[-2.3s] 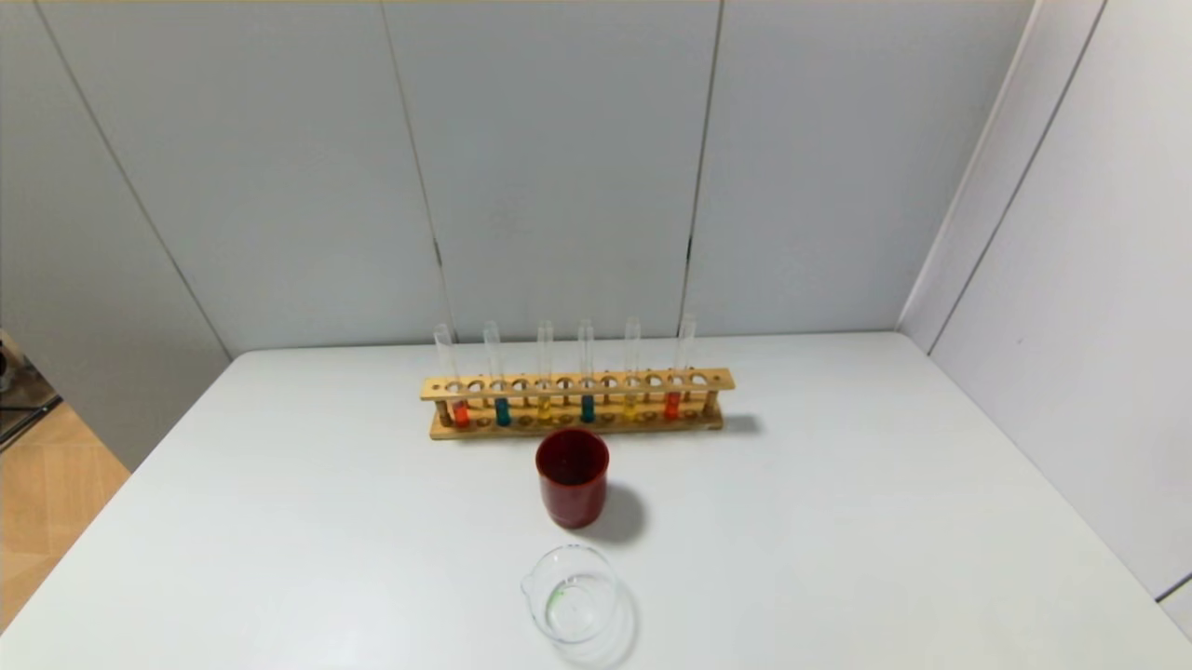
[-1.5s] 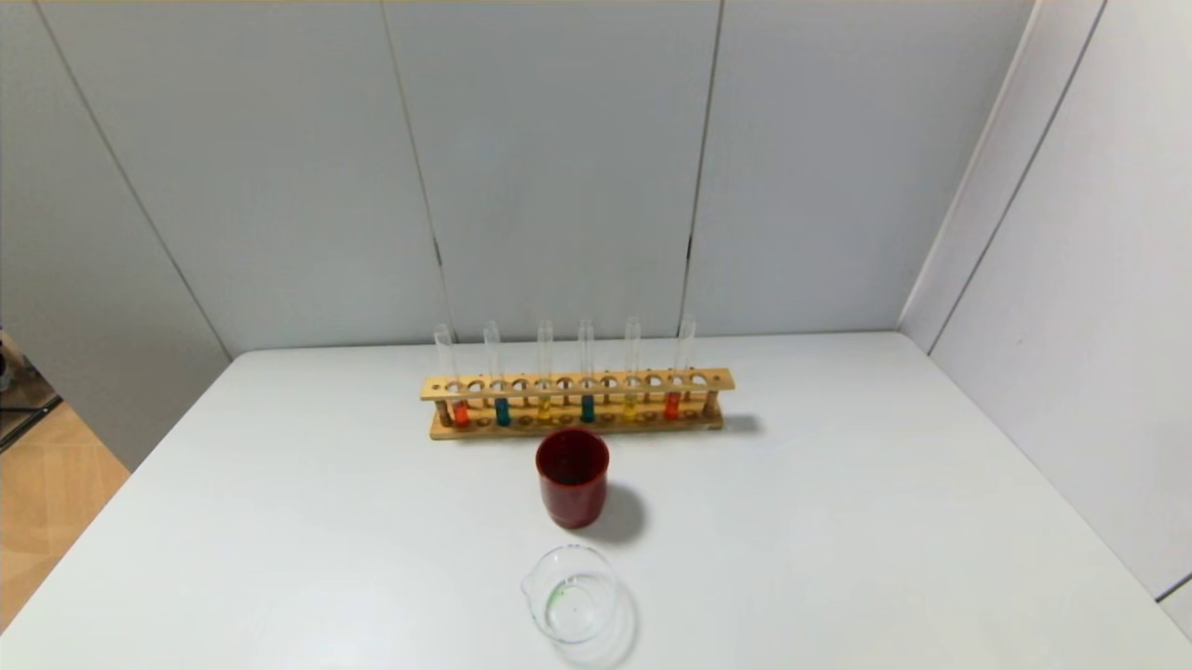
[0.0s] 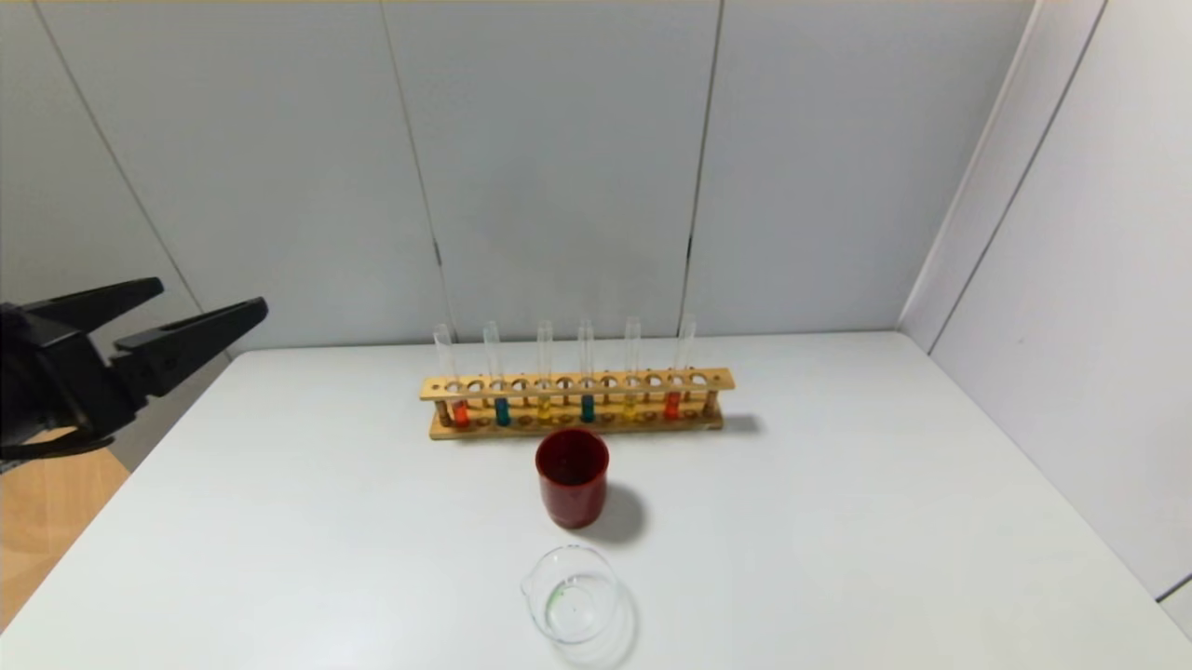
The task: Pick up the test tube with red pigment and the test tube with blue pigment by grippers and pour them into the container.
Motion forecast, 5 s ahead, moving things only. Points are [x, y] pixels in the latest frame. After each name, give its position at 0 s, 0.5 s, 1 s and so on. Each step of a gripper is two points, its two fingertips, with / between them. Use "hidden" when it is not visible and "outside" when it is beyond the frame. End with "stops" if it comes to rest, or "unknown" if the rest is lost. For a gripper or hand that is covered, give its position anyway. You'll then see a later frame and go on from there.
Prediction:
robot's left gripper: [156, 295]/[246, 312] [266, 294]/[342, 305] [312, 321]/[378, 333] [339, 332]/[396, 346] [366, 353]/[414, 380] [364, 352]/[414, 382] [382, 365]/[428, 395] [394, 355]/[437, 383] [409, 340]/[451, 366] [426, 342]/[467, 370] [433, 338]/[474, 366]

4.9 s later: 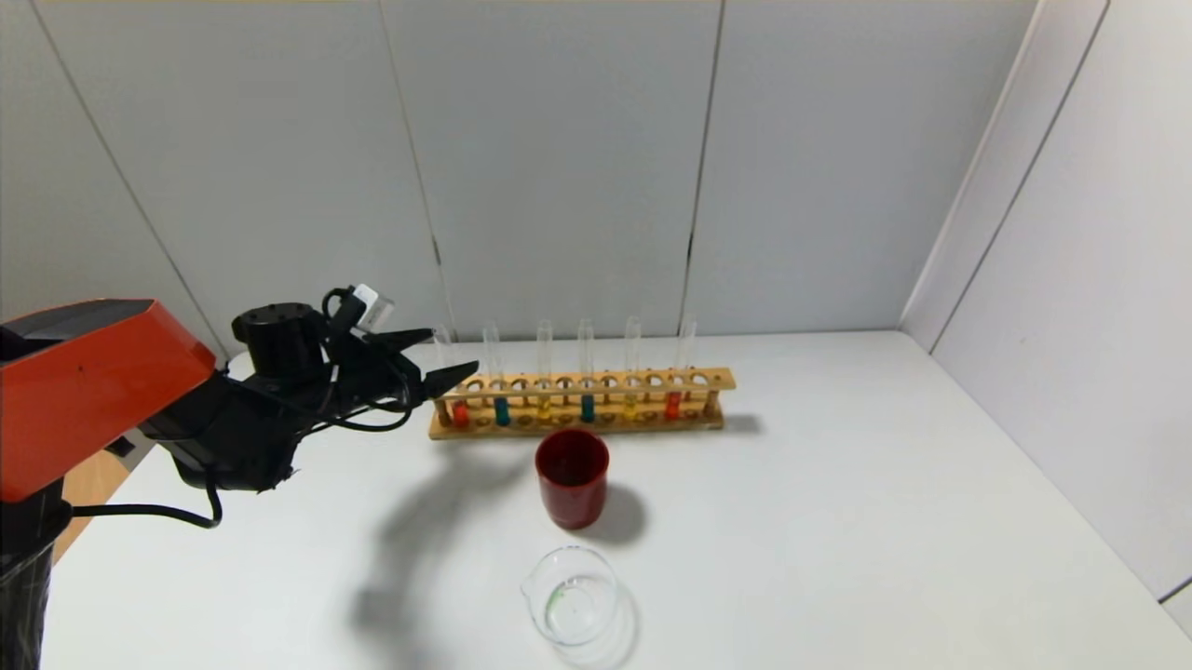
glass test tube with red pigment: [453, 376] [452, 377] [451, 377] [449, 376] [420, 344] [392, 313] [342, 337] [278, 441] [283, 536] [313, 526] [343, 518]
robot's left gripper: [433, 338]/[474, 366] [435, 341]/[475, 368] [442, 343]/[469, 361] [456, 351]/[462, 355] [452, 332]/[459, 336] [423, 271]/[431, 276] [353, 279]/[362, 286] [291, 400]/[299, 409] [303, 489]/[311, 501] [355, 491]/[364, 505] [391, 493]/[401, 508]

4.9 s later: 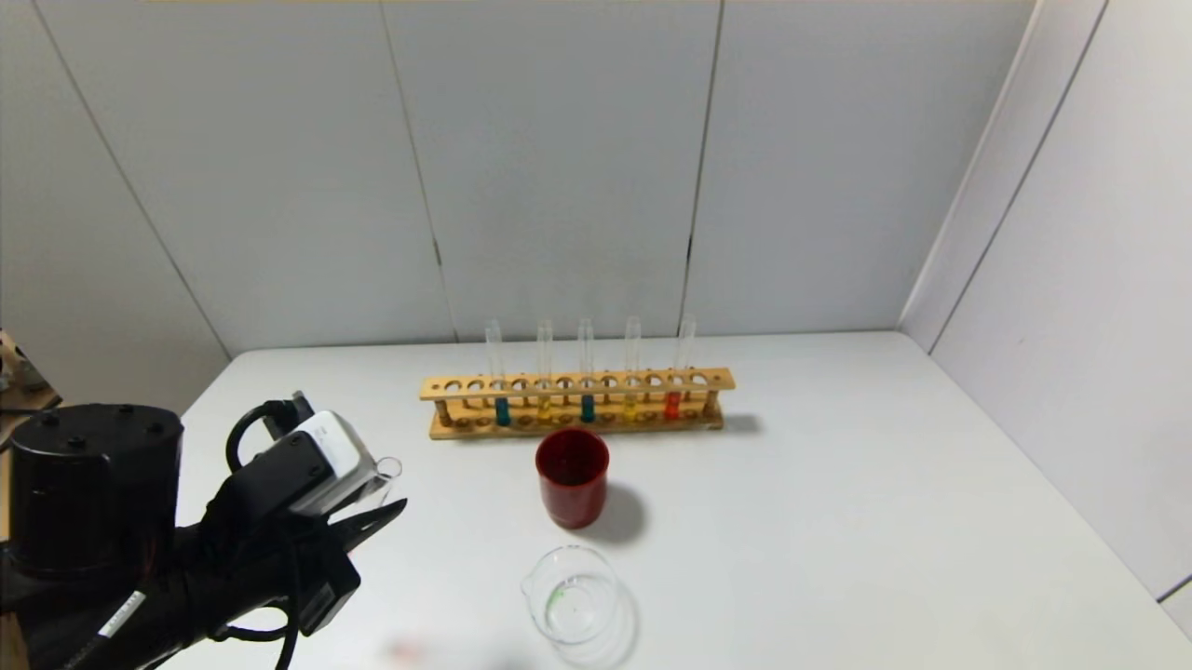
glass test tube with red pigment: [339, 517] [373, 524] [407, 531] [437, 535] [449, 532] [450, 533] [466, 543] [470, 551] [480, 549] [486, 544] [489, 538]
robot's left gripper: [387, 492]/[397, 507] [426, 514]/[435, 531] [446, 522]/[452, 539] [482, 519]/[486, 536] [485, 519]/[487, 536] [485, 519]/[485, 536] [503, 531]/[503, 547] [507, 544]/[506, 560] [516, 547]/[514, 563] stops

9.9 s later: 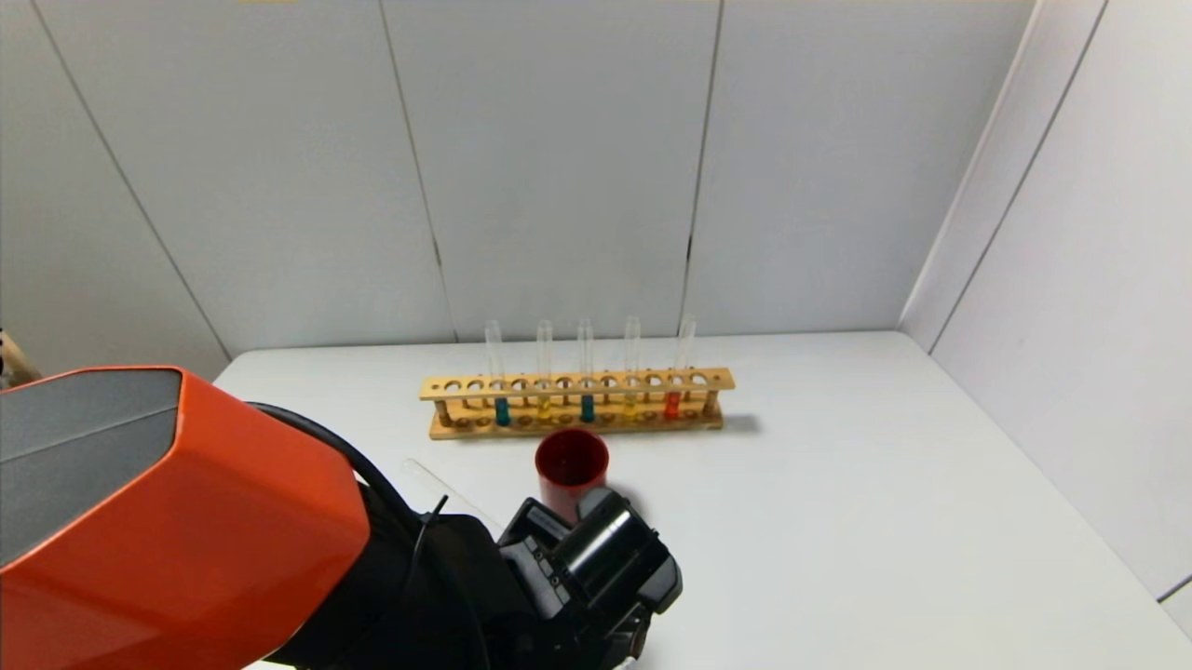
glass test tube with red pigment: [494, 521] [495, 519] [487, 512] [469, 497] hidden [490, 460] [531, 413] [564, 420] [573, 425] [580, 430] [587, 435]
robot's left gripper: [518, 536]/[509, 549] [517, 533]/[508, 547] [515, 528]/[505, 542] [513, 513]/[505, 529] [503, 499]/[509, 517] [501, 443]/[516, 456] [542, 373]/[559, 380] [577, 384]/[592, 389] [598, 376]/[612, 381] [601, 387]/[614, 392] [603, 402]/[615, 407]

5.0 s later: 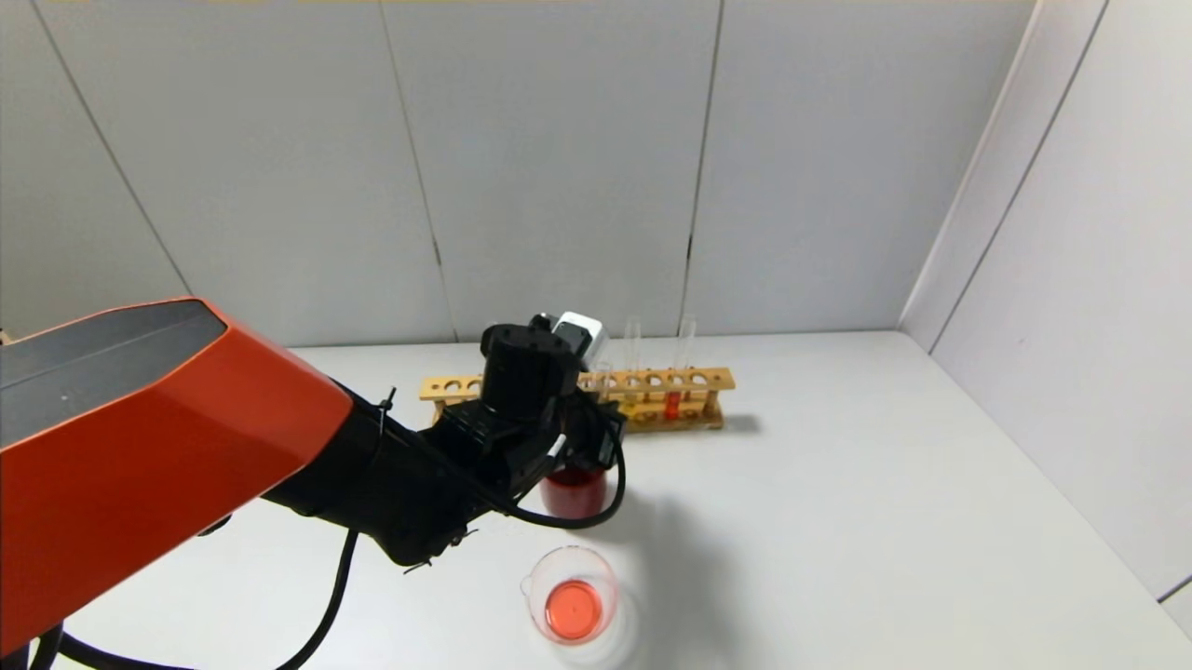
robot's left gripper: [603, 402]/[615, 407] [598, 409]/[617, 417] [573, 395]/[638, 424] [532, 356]/[614, 396] [392, 375]/[483, 409] [357, 393]/[450, 409] [420, 382]/[501, 393] [439, 366]/[512, 373] [454, 362]/[524, 369] [459, 358]/[528, 366] [477, 359]/[515, 363]

